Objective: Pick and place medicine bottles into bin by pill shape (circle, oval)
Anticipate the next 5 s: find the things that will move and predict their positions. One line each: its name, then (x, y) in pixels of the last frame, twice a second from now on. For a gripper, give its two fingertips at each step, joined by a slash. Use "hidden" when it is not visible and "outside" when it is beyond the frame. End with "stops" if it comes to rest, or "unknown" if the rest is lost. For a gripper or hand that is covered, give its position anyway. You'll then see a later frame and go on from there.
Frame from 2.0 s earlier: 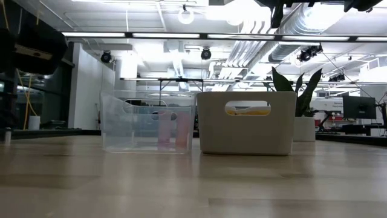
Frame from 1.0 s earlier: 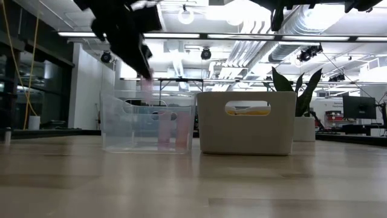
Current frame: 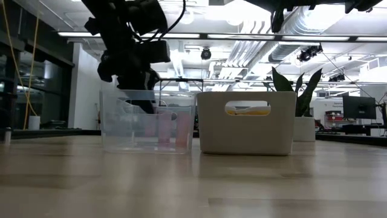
pink medicine bottle: (151, 121) (146, 128) stops
robot's left gripper: (156, 114)/(153, 115) (153, 124)/(149, 125) (156, 119)/(150, 120) (164, 72)/(159, 68) outside outside outside outside outside (94, 30)/(94, 30) (92, 47)/(92, 47)

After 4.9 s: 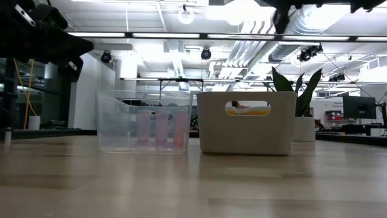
robot's right gripper: outside (292, 7)/(292, 7) (310, 15)/(310, 15) (306, 40)/(306, 40) (308, 50)/(308, 50) stops

